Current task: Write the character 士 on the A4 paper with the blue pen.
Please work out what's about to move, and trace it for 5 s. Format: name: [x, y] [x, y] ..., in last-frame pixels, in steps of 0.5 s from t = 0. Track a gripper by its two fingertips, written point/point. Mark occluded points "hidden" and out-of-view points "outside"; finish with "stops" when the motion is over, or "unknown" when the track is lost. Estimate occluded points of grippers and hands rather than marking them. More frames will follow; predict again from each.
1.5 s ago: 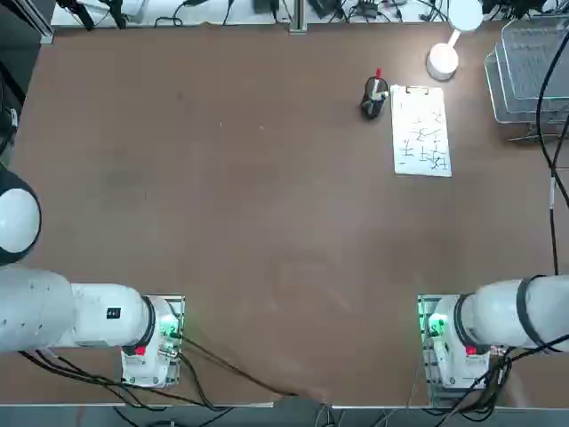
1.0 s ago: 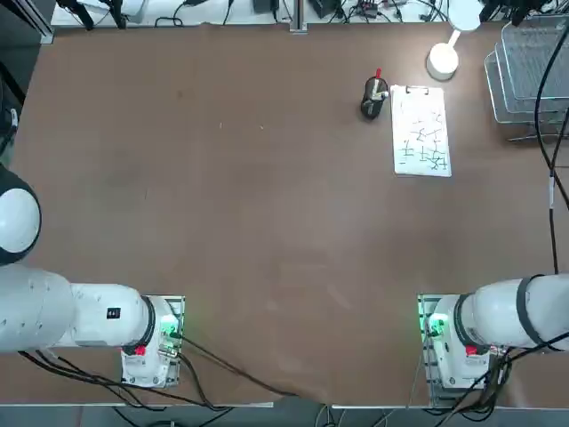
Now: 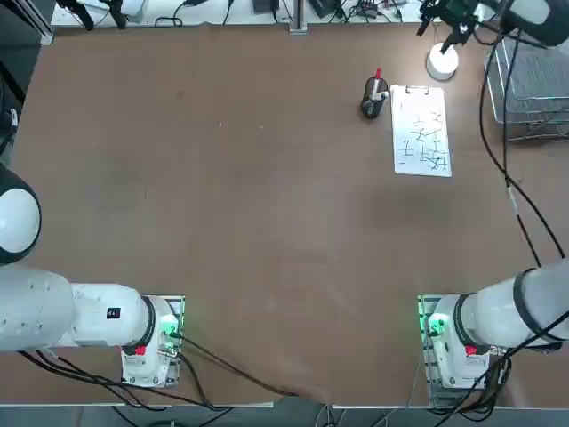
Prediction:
right gripper: [419, 35]/[443, 52] [409, 48]/[429, 68] [400, 61]/[416, 84] [389, 71]/[402, 97] [383, 82]/[394, 108] [380, 85]/[390, 110] [378, 86]/[388, 111] [377, 87]/[386, 112] stops

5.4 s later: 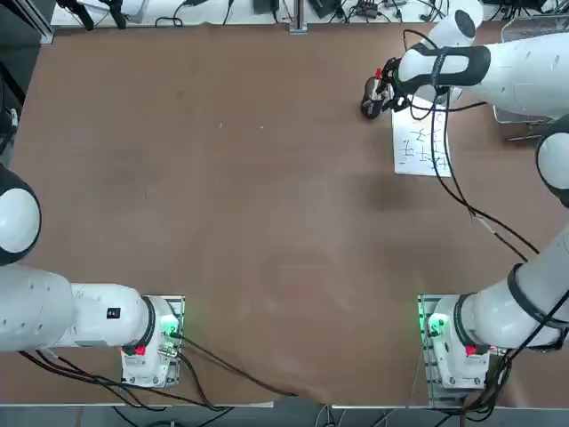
blue pen with white barrel: [377, 100] [377, 100] [377, 99] [376, 99] [376, 99] [376, 97] [375, 94] [383, 89] [402, 76] [426, 72] [430, 81]
right gripper: [377, 92]/[382, 110] [377, 92]/[381, 107] [377, 92]/[380, 104] [378, 93]/[380, 102] [378, 93]/[380, 101] [379, 91]/[382, 98] [379, 84]/[383, 91] [387, 77]/[391, 86] [406, 62]/[412, 69] [431, 57]/[439, 62] [432, 71]/[440, 75]

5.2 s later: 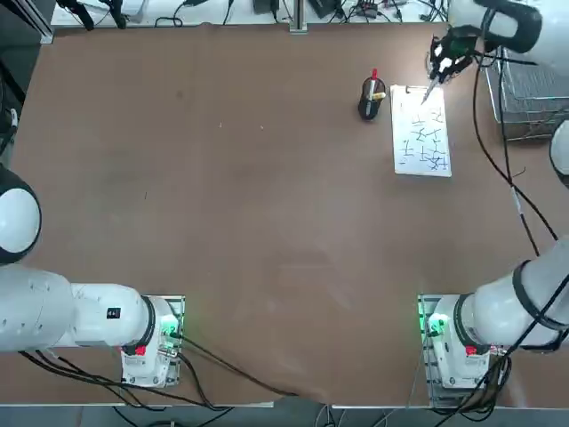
blue pen with white barrel: [432, 86] [429, 88] [426, 90] [424, 93] [424, 95] [423, 96] [422, 95] [420, 95] [417, 95] stops
right gripper: [432, 77]/[441, 81] [428, 82]/[437, 85] [424, 84]/[432, 87] [423, 85]/[431, 89] [422, 87]/[430, 91] [422, 88]/[430, 92] [421, 88]/[428, 92] [419, 87]/[426, 92] [416, 87]/[424, 91] stops

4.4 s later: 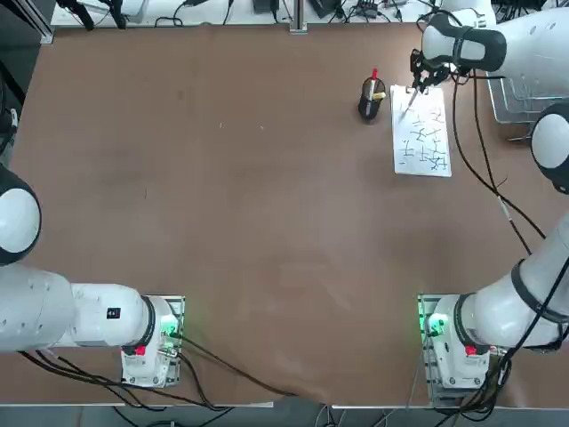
blue pen with white barrel: [416, 94] [415, 93] [414, 91] [424, 79] [427, 84] [425, 88] [424, 92] stops
right gripper: [414, 86]/[422, 91] [413, 85]/[421, 89] [413, 84]/[421, 88] [423, 75]/[431, 78] [425, 79]/[433, 83] [424, 82]/[432, 86] stops

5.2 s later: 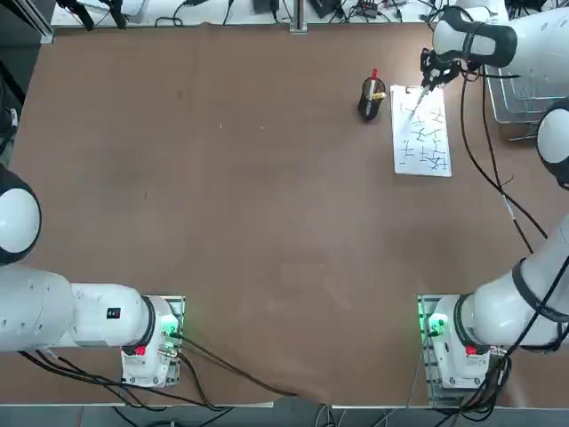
blue pen with white barrel: [424, 93] [422, 93] [422, 93] [419, 93] [415, 92] [412, 92] [412, 88] [415, 83] [422, 80] [428, 80] [432, 79]
right gripper: [423, 85]/[431, 89] [421, 86]/[429, 90] [420, 86]/[428, 90] [417, 85]/[425, 90] [413, 86]/[421, 90] [409, 86]/[417, 90] [410, 83]/[418, 87] [413, 79]/[421, 83] [421, 76]/[428, 79] [427, 77]/[432, 79] [431, 78]/[433, 82]

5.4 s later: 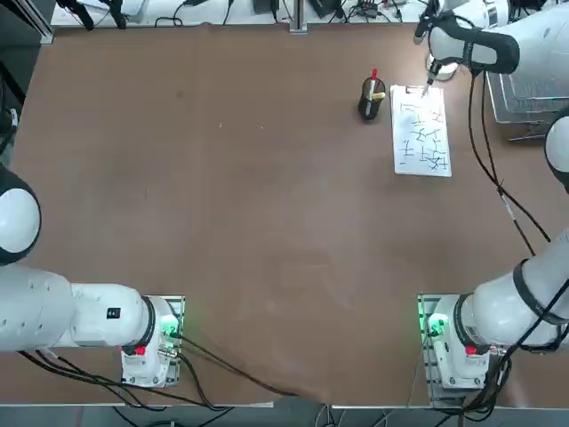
blue pen with white barrel: [430, 80] [425, 79] [421, 81] [419, 87] [417, 91] [415, 93] [415, 96] [415, 99] [416, 97] [415, 95] [414, 92]
right gripper: [429, 79]/[430, 84] [426, 76]/[426, 80] [422, 77]/[422, 82] [420, 82]/[420, 87] [417, 86]/[417, 91] [416, 88]/[416, 93] [415, 91]/[415, 96] [416, 93]/[416, 99] [417, 92]/[417, 97] stops

